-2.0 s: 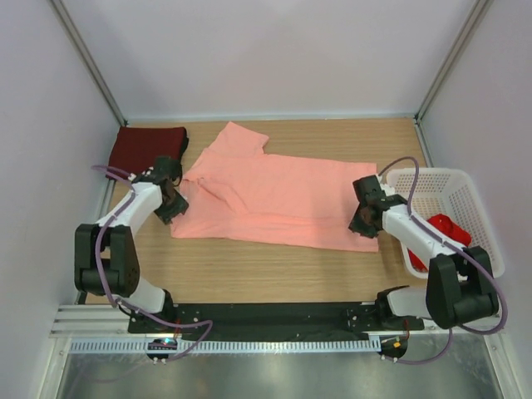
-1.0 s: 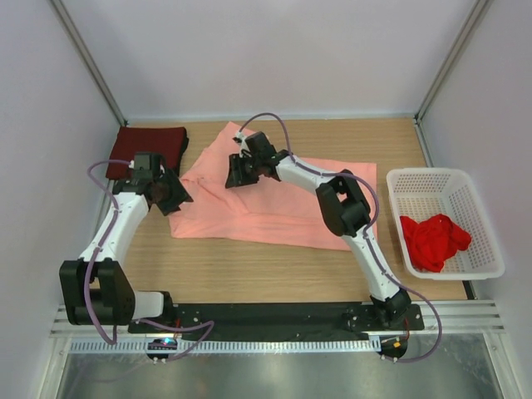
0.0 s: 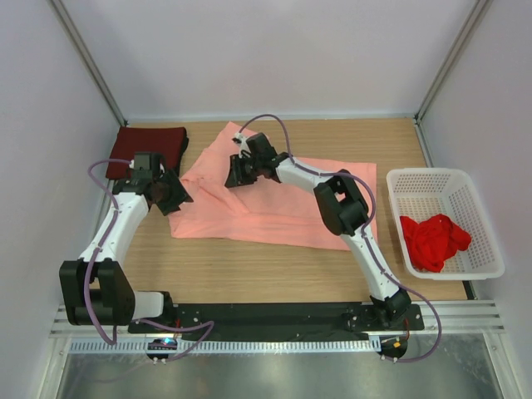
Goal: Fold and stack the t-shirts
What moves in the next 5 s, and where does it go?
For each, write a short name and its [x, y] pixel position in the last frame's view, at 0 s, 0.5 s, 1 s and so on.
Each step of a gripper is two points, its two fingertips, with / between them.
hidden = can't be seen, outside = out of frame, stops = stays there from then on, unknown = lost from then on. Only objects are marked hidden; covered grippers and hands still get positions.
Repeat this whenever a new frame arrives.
robot's left gripper: [181, 207]/[191, 200] [178, 206]/[188, 198] [187, 215]/[196, 207] [191, 219]/[198, 211] [186, 220]/[193, 213] [178, 222]/[186, 215] [180, 187]/[188, 178] [181, 183]/[189, 174] [183, 177]/[191, 168] [180, 164]/[189, 153] [181, 164]/[192, 153]
robot's right gripper: [225, 187]/[230, 186] [220, 191]/[226, 190] [217, 193]/[223, 191] [218, 198]/[220, 197] [228, 178]/[228, 178] [244, 176]/[249, 175] [261, 141]/[274, 143] [261, 141]/[273, 144] [261, 139]/[266, 141] [246, 139]/[246, 139] [230, 163]/[230, 163]

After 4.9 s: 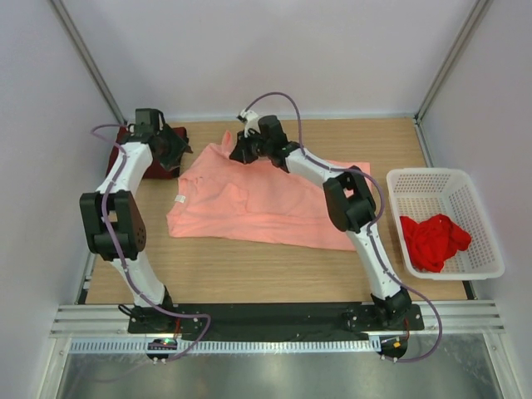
robot's left gripper: [181, 163]/[191, 152] [190, 168]/[202, 159] [201, 165]/[213, 158] [201, 165]/[213, 160] [203, 161]/[214, 157] [210, 159]/[211, 159] [207, 156]/[207, 156] [205, 158]/[205, 158] [203, 157]/[203, 157] [203, 157]/[203, 157] [194, 154]/[194, 154]
robot's right gripper: [231, 157]/[231, 157] [250, 193]/[255, 189] [285, 147]/[294, 147] [345, 152]/[352, 157] [353, 155]/[360, 161] [353, 157]/[363, 166] [356, 156]/[364, 167] [360, 160]/[367, 171] [366, 161]/[371, 171] [367, 165]/[367, 165] [371, 161]/[371, 161]

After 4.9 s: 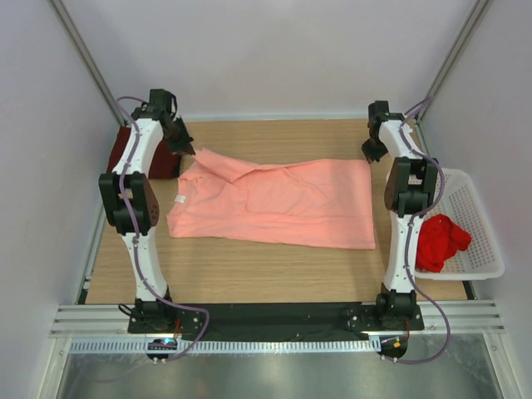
robot's left gripper: [194, 153]/[194, 153] [186, 165]/[186, 165] [185, 182]/[185, 182] [182, 199]/[182, 199] [182, 211]/[182, 211] [182, 220]/[182, 220] [176, 220]/[180, 218] [194, 180]/[200, 177] [199, 187]/[204, 184] [196, 185]/[202, 182] [190, 177]/[199, 172]
robot's right gripper: [371, 162]/[371, 162] [371, 162]/[371, 162] [374, 177]/[374, 177] [376, 188]/[376, 188] [371, 198]/[371, 198] [373, 200]/[373, 200] [370, 200]/[375, 203] [364, 195]/[367, 197] [363, 194]/[366, 196] [363, 188]/[366, 189] [355, 192]/[358, 193]

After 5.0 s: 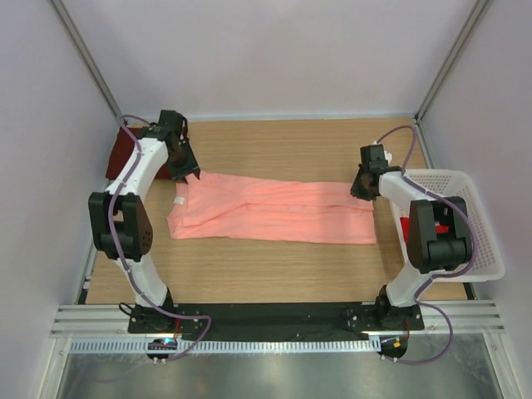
robot's left gripper: [189, 182]/[198, 177] [188, 204]/[199, 200] [220, 214]/[225, 215] [211, 214]/[217, 216] [208, 204]/[214, 206] [224, 203]/[229, 205] [218, 213]/[223, 215] [217, 210]/[221, 212] [218, 205]/[218, 205] [223, 205]/[223, 205] [218, 203]/[218, 203]
robot's right gripper: [355, 195]/[358, 196] [357, 200]/[362, 202] [339, 179]/[345, 181] [340, 178]/[346, 180] [340, 178]/[346, 180] [341, 179]/[347, 181] [343, 179]/[349, 181] stops

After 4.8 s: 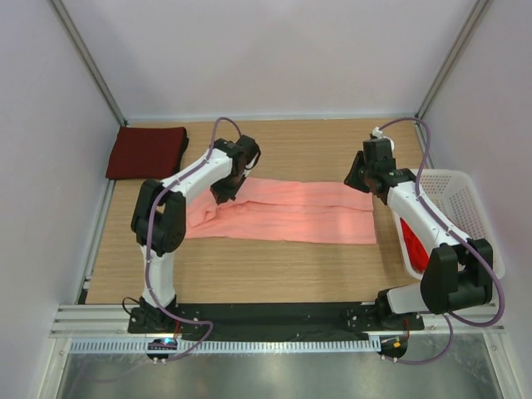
robot's left gripper: [219, 202]/[219, 202] [212, 196]/[214, 197] [234, 200]/[234, 201] [227, 213]/[228, 214] [222, 204]/[225, 206] [224, 206]/[226, 207] [225, 204]/[225, 204] [229, 214]/[229, 214] [237, 220]/[239, 222] [202, 195]/[206, 194] [193, 222]/[199, 219]

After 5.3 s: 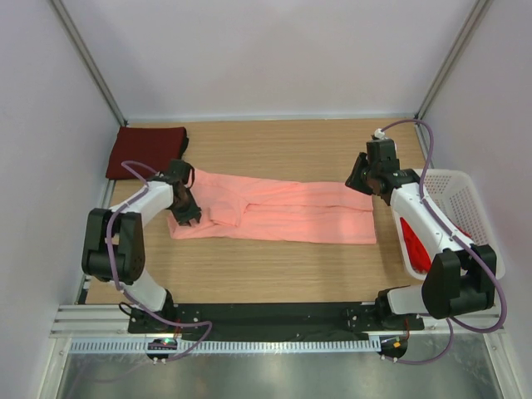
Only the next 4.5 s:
pink t-shirt: [272, 209] [272, 209] [272, 209] [272, 209] [274, 206] [281, 200] [285, 197] [287, 196] [288, 192] [291, 187]
robot's left gripper: [191, 224]/[197, 221] [193, 222]/[193, 222] [183, 216]/[183, 216] [178, 212]/[185, 210] [201, 192]/[207, 190] [220, 160]/[228, 157] [239, 145]/[248, 139] [227, 168]/[236, 163] [227, 169]/[234, 165] [228, 163]/[236, 158]
robot's right gripper: [347, 183]/[354, 185] [348, 182]/[355, 185] [348, 182]/[355, 185] [348, 183]/[355, 185] [348, 180]/[356, 182] [353, 172]/[360, 175] [350, 179]/[358, 182] [334, 223]/[342, 224] [324, 242]/[332, 242] [315, 235]/[323, 235]

